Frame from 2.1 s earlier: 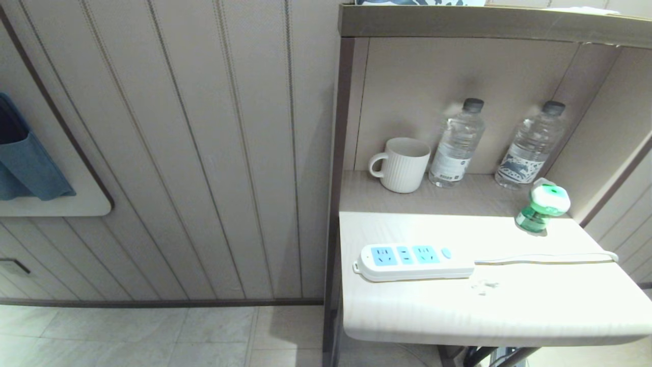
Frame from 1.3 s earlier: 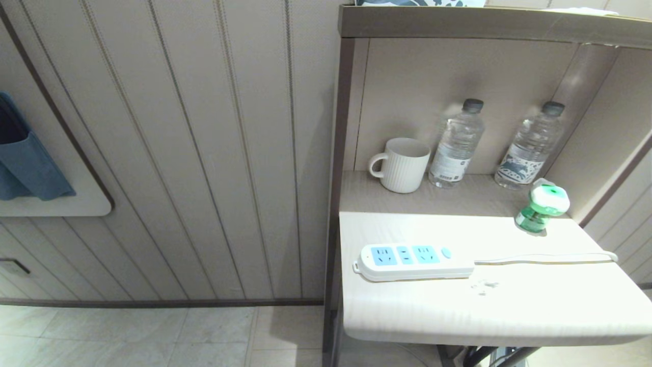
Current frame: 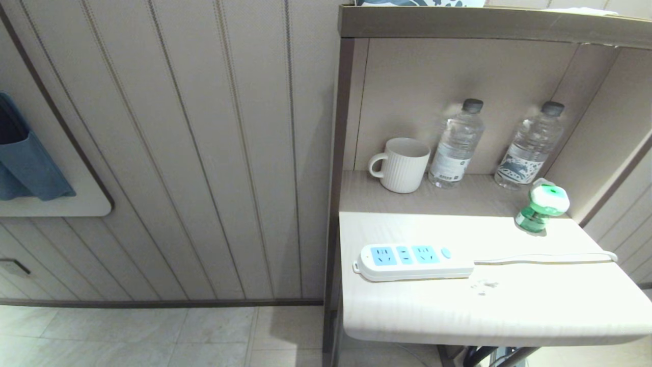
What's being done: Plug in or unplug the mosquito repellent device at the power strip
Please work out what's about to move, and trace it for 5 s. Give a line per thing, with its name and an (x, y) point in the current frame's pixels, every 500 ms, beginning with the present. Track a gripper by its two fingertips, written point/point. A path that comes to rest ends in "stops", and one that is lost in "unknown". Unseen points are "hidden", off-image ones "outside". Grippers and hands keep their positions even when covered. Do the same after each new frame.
robot's right gripper: outside outside outside outside outside outside outside outside outside outside (610, 209)/(612, 210)

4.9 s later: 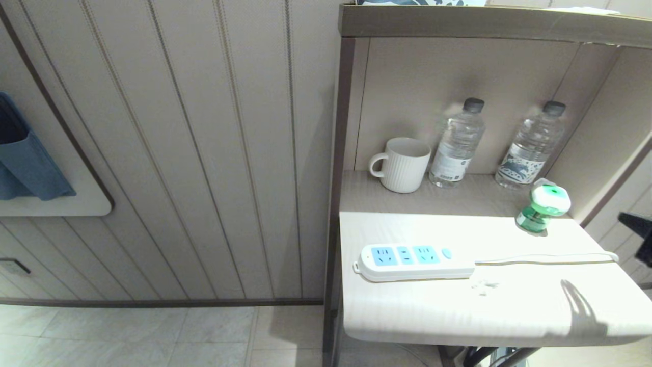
robot's right gripper: (615, 217)/(617, 218) (576, 174)/(589, 175) (549, 161)/(601, 167) (535, 182)/(597, 192) (523, 185)/(586, 196) (516, 185)/(579, 196) (509, 184)/(571, 195) (507, 181)/(568, 192) (509, 183)/(560, 192) (519, 183)/(552, 189) (526, 178)/(561, 184)

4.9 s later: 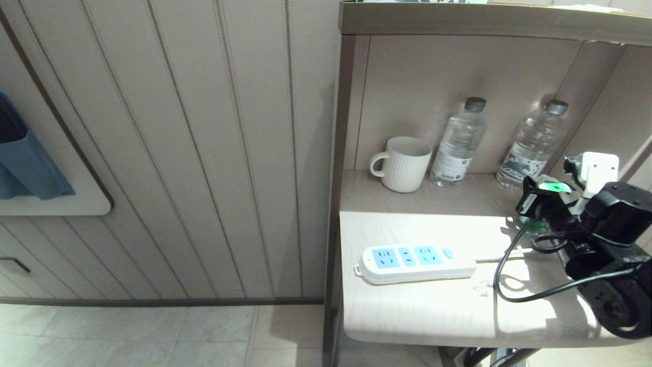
green and white mosquito repellent device: (546, 203) (558, 199) (577, 212) (609, 267) (617, 297) (610, 284) (596, 284) (593, 285) (591, 286) (582, 289) (568, 297)
white power strip with blue sockets: (417, 263) (417, 263) (417, 263) (417, 263) (417, 263) (417, 263) (417, 263) (413, 270) (408, 282) (398, 302) (392, 315)
robot's right gripper: (523, 181)/(557, 186) (532, 176)/(570, 179) (532, 175)/(571, 176) (542, 253)/(578, 248) (573, 308)/(592, 291) (555, 292)/(568, 269) (537, 294)/(552, 270) (533, 297)/(546, 270) (536, 297)/(549, 270) (524, 298)/(538, 272) (509, 305)/(524, 279)

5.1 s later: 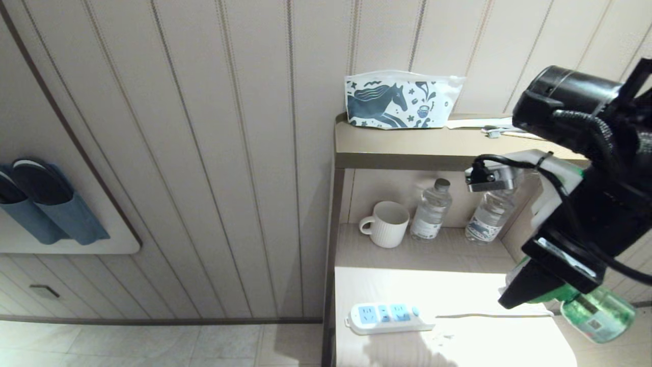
green and white mosquito repellent device: (566, 298) (540, 311) (484, 319) (427, 315) (405, 314) (398, 316) (394, 320) (388, 321) (392, 324) (393, 324) (389, 319)
robot's right gripper: (506, 308)/(521, 282) (487, 328)/(502, 302) (444, 338)/(466, 316) (388, 322)/(415, 309) (368, 316)/(395, 306) (369, 317)/(395, 306) (366, 322)/(391, 311) (362, 323)/(387, 311) (364, 324)/(390, 314) (368, 323)/(394, 316) (362, 317)/(389, 311)

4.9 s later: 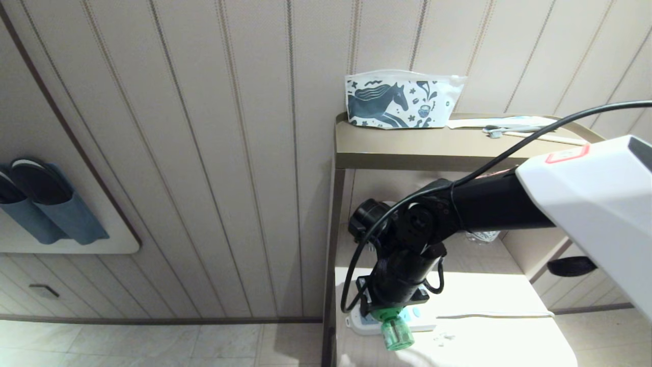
robot's right gripper: (364, 317)/(391, 312) (364, 315)/(390, 307) (363, 312)/(387, 302) (358, 312)/(382, 303) (357, 320)/(380, 309) (354, 319)/(377, 308) (351, 314)/(374, 303) (353, 315)/(376, 303) (356, 316)/(378, 304) stops

